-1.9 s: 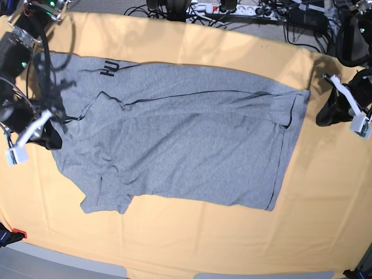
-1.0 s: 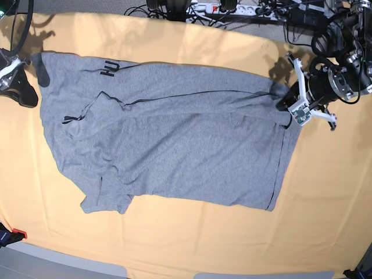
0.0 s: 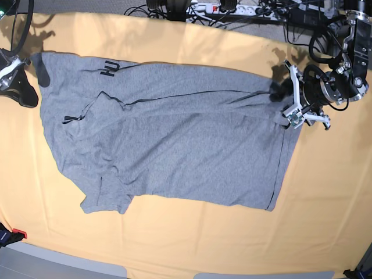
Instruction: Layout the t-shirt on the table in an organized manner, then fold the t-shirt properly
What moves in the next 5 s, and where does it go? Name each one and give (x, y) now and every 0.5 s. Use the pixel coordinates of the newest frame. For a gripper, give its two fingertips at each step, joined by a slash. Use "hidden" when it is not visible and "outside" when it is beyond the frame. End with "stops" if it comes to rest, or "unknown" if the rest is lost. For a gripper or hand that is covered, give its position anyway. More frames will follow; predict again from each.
robot's left gripper: (284, 113)/(275, 99) (283, 111)/(283, 111) (286, 113)/(282, 108) (290, 124)/(289, 124) (288, 125)/(280, 114) (289, 117)/(277, 103) (280, 116)/(278, 114) (282, 140)/(282, 139) (283, 143)/(280, 141) (303, 149)/(297, 146) (336, 156)/(321, 152)
robot's right gripper: (35, 107)/(34, 107) (35, 107)/(34, 107) (35, 107)/(34, 107) (35, 107)/(34, 107) (35, 107)/(34, 107) (35, 107)/(34, 107) (35, 107)/(34, 107) (35, 107)/(34, 107) (35, 107)/(34, 107) (36, 94)/(29, 97) (34, 70)/(21, 71)

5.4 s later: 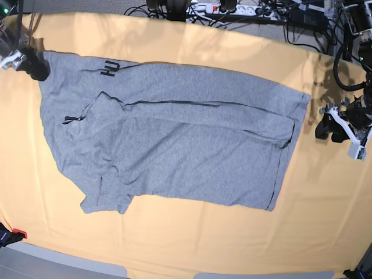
grey t-shirt: (169, 133) (168, 133) (167, 133) (166, 133) (166, 133) (166, 133) (166, 133) (165, 125) (163, 110) (164, 101) (164, 98)
robot's left gripper: (334, 139)/(319, 135) (335, 137)/(320, 134) (331, 130)/(316, 127) (318, 112)/(304, 110) (309, 106)/(297, 106) (300, 103)/(289, 102) (296, 101)/(295, 101) (309, 101)/(308, 100) (308, 76)/(307, 75) (309, 70)/(308, 70) (316, 74)/(302, 65)
robot's right gripper: (42, 80)/(37, 78) (58, 80)/(54, 79) (46, 80)/(44, 80) (45, 81)/(44, 81) (45, 81)/(44, 81) (45, 81)/(44, 81) (44, 87)/(43, 87) (43, 65)/(41, 65) (45, 44)/(43, 44) (46, 33)/(44, 33) (49, 31)/(40, 34)

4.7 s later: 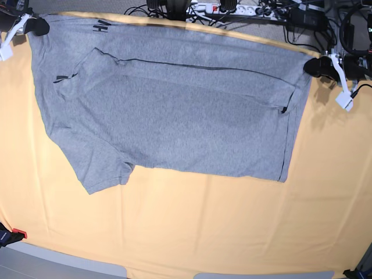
grey t-shirt: (164, 99) (164, 98) (164, 98) (164, 98) (164, 98) (164, 98) (164, 98) (164, 98) (164, 98) (163, 108) (162, 117)
robot's left gripper: (309, 70)/(308, 69) (325, 98)/(312, 90) (346, 143)/(331, 139) (313, 177)/(299, 176) (290, 177)/(274, 179) (270, 170)/(269, 170) (269, 171)/(268, 171) (269, 171)/(268, 171) (269, 171)/(268, 171) (269, 171)/(268, 172) (274, 199)/(273, 199)
robot's right gripper: (46, 33)/(44, 34) (42, 42)/(34, 45) (18, 56)/(10, 58) (17, 56)/(9, 59) (17, 56)/(9, 58) (18, 56)/(9, 59) (16, 117)/(4, 120) (47, 149)/(35, 148) (66, 149)/(59, 145) (67, 152)/(66, 151) (61, 178)/(60, 178)

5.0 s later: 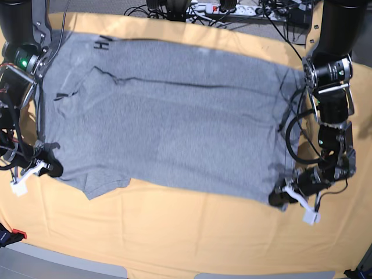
grey t-shirt: (162, 117) (163, 139) (163, 135) (161, 129) (160, 123) (159, 117) (159, 117) (159, 117) (159, 117) (159, 117) (162, 115)
robot's left gripper: (274, 199)/(273, 199) (273, 217)/(272, 217) (266, 199)/(266, 199) (272, 187)/(271, 186) (286, 171)/(285, 171) (291, 152)/(290, 151) (295, 154)/(284, 148) (292, 156)/(281, 150) stops
robot's right gripper: (61, 178)/(60, 178) (59, 194)/(58, 194) (71, 178)/(70, 178) (61, 162)/(60, 163) (54, 156)/(53, 156) (57, 143)/(56, 143) (60, 168)/(52, 172) (86, 170)/(74, 171) (99, 171)/(88, 170) (95, 170)/(94, 170) (90, 146)/(89, 147)

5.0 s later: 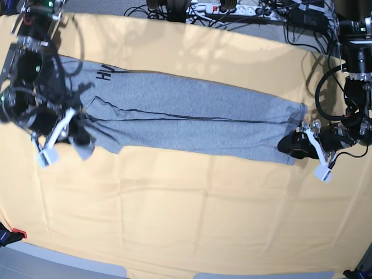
robot's left gripper: (292, 154)/(281, 148) (292, 155)/(281, 149) (296, 168)/(284, 162) (322, 185)/(311, 180) (356, 193)/(345, 191) (353, 190)/(342, 188) (346, 175)/(334, 172) (322, 132)/(310, 131) (301, 134)/(289, 133) (304, 139)/(291, 140) (292, 140)/(277, 139)
robot's right gripper: (90, 146)/(89, 147) (105, 101)/(104, 102) (95, 84)/(94, 85) (90, 80)/(85, 86) (55, 102)/(49, 106) (62, 104)/(53, 110) (85, 98)/(84, 99) (83, 93)/(82, 94) stops

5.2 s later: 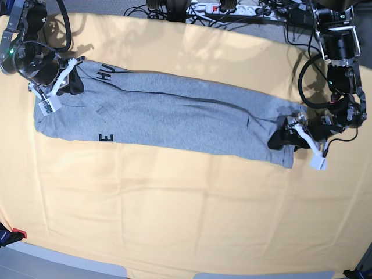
grey t-shirt: (163, 113) (164, 112) (170, 112) (165, 112) (151, 111) (139, 110) (136, 109) stops
robot's left gripper: (280, 138)/(266, 135) (277, 133)/(275, 133) (286, 134)/(284, 134) (271, 146)/(269, 144) (230, 145)/(229, 143) (206, 143)/(205, 141) (192, 141)/(190, 140) (181, 146)/(170, 133) (202, 152)/(202, 152) (212, 150)/(212, 150) (166, 113)/(166, 113)

